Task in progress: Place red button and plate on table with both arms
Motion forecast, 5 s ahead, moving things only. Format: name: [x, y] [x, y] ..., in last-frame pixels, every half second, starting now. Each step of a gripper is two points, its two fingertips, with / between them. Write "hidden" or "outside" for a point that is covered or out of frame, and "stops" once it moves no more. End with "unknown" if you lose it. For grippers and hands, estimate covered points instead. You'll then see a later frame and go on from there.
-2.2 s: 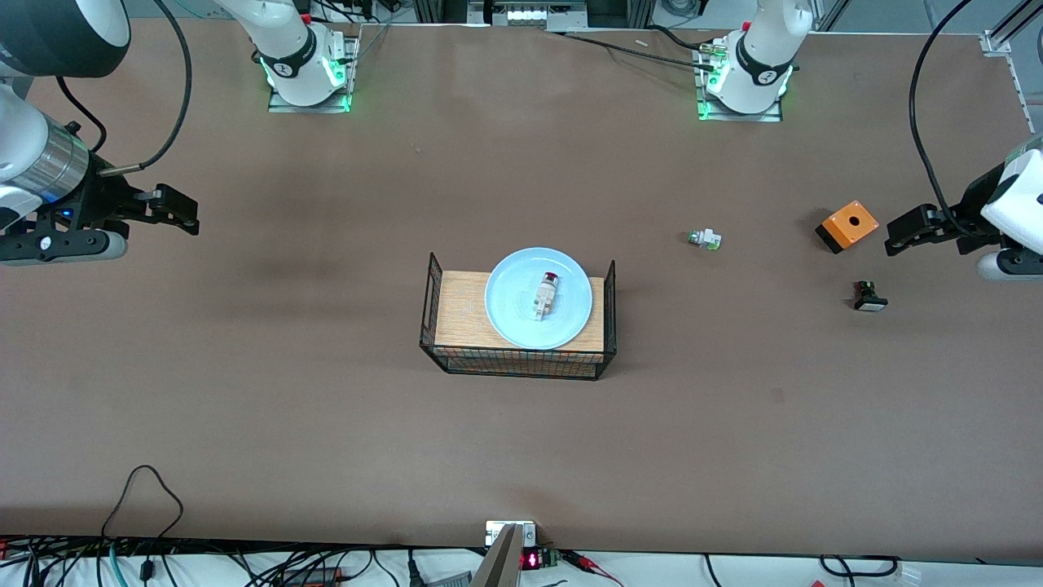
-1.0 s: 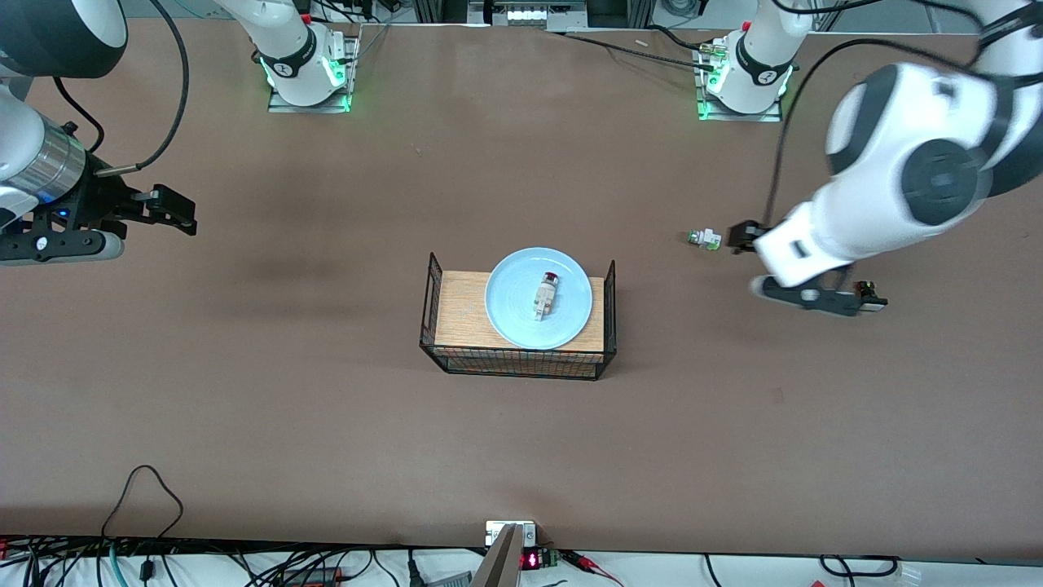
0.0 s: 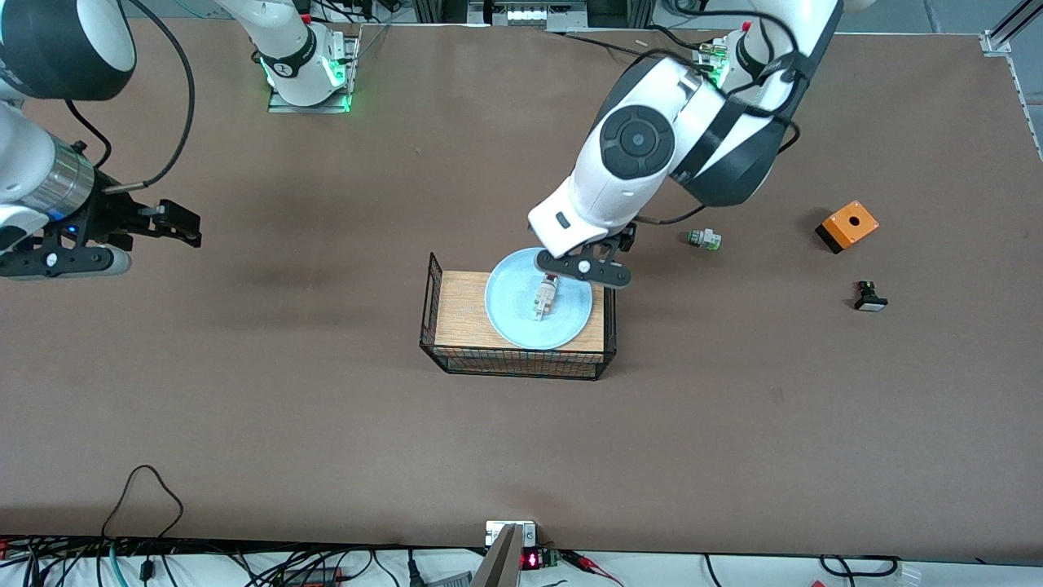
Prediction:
red button with white body: [546, 295] hidden hidden hidden hidden hidden hidden hidden hidden [794, 308] [853, 317]
robot's left gripper: [546, 236]/[599, 248] [524, 258]/[574, 267] [517, 275]/[565, 285] [515, 280]/[562, 291] [520, 282]/[562, 294] [528, 286]/[556, 295] [531, 289]/[548, 294] [548, 276]/[567, 282] [667, 289]/[689, 291] [794, 301]/[815, 300] [835, 304]/[855, 303]
robot's right gripper: [132, 245]/[195, 242] [147, 263]/[207, 260] [165, 265]/[219, 263] [179, 272]/[230, 270] [212, 260]/[260, 275] [235, 251]/[279, 275] [247, 246]/[290, 273] [260, 238]/[305, 263] [339, 230]/[389, 248] [413, 227]/[460, 249] [470, 239]/[512, 262]

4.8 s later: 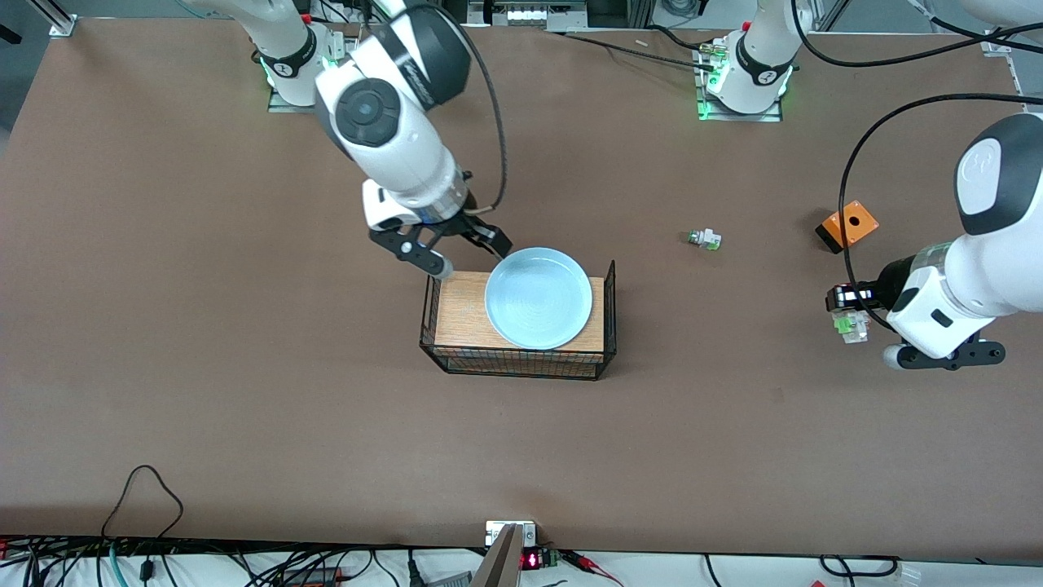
light blue plate: [538, 298] [538, 298] [538, 298] [538, 298] [538, 296] [536, 284] [535, 271] [524, 239] [501, 197] [405, 210] [342, 234]
red button with white body: [849, 316] [860, 318] [848, 313] [824, 305] [801, 298] [790, 295] [779, 292] stops
robot's left gripper: [829, 305]/[849, 303] [853, 303]/[872, 302] [824, 307]/[841, 307] [806, 302]/[822, 304] [788, 293]/[804, 294] [777, 285]/[792, 286] [768, 283]/[783, 284] [760, 281]/[788, 284] [772, 281]/[815, 285] [817, 281]/[869, 285] [867, 271]/[927, 274]
robot's right gripper: [454, 232]/[497, 255] [472, 247]/[513, 270] [468, 259]/[508, 281] [476, 268]/[509, 286] [483, 273]/[502, 284] [499, 274]/[501, 275] [495, 250]/[497, 251] [484, 210]/[485, 211] [460, 163]/[462, 164] [367, 178]/[369, 178] [265, 219]/[266, 219]

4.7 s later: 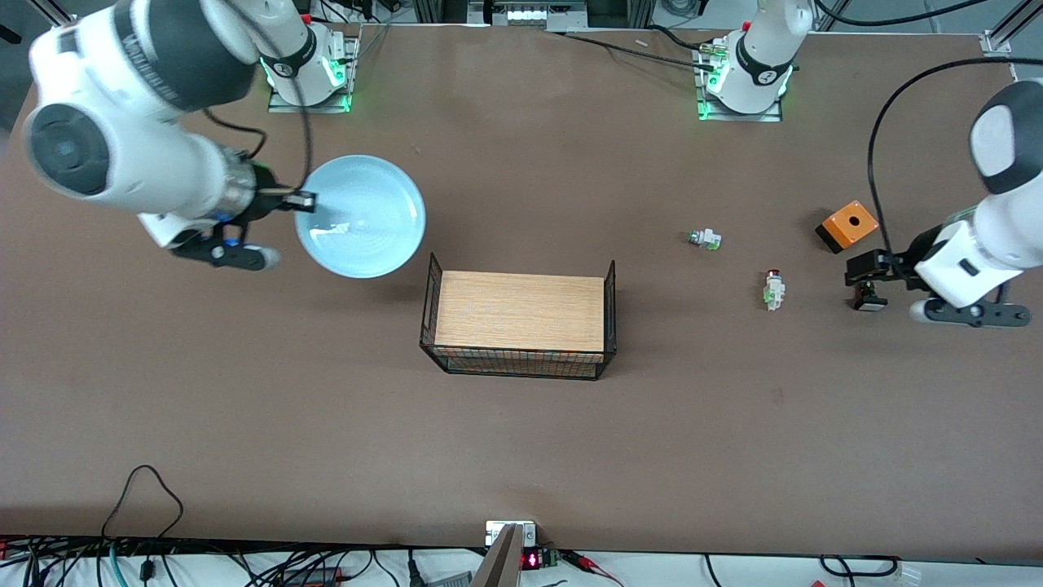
light blue plate: [360, 217] [327, 249] [293, 281] [280, 304] [282, 320] [285, 329] stops
robot's left gripper: [846, 281]/[902, 285] [872, 267]/[933, 267] [888, 271]/[953, 271] [897, 263]/[962, 262] [906, 259]/[972, 258] [901, 253]/[966, 252] stops
robot's right gripper: [307, 202]/[308, 202] [248, 232]/[249, 232] [234, 286]/[235, 286] [231, 323]/[232, 323] [239, 338]/[240, 338] [242, 342]/[243, 341] [237, 355]/[257, 347] [227, 370]/[259, 358] [204, 358]/[245, 349] [189, 304]/[250, 292] [190, 258]/[254, 249]

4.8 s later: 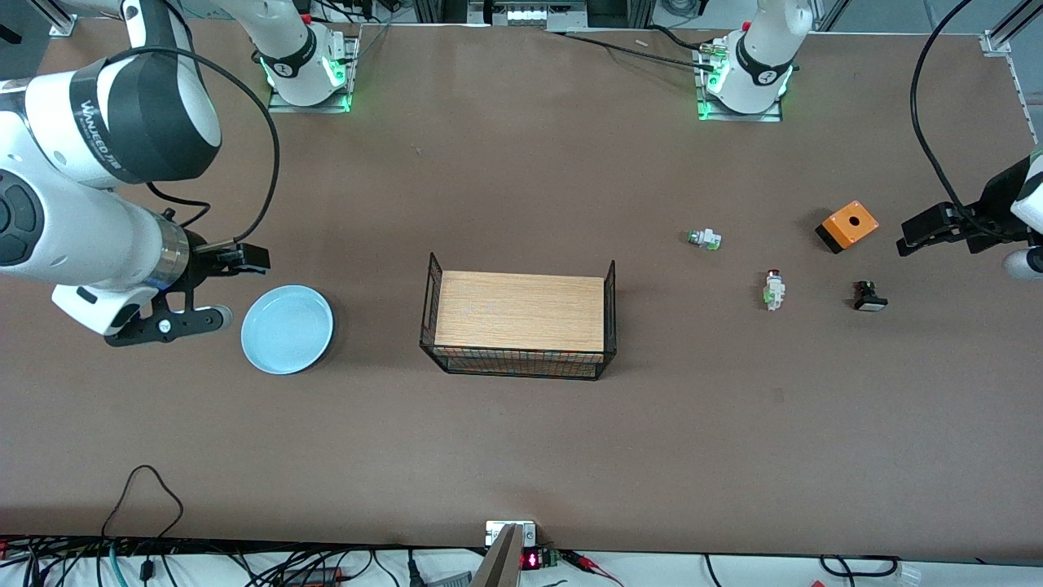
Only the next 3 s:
robot's right gripper: [196, 278]/[259, 268] [157, 212]/[226, 202] [104, 183]/[177, 174] [62, 126]/[136, 124] [75, 146]/[147, 141] [102, 164]/[167, 156] [112, 165]/[175, 159]

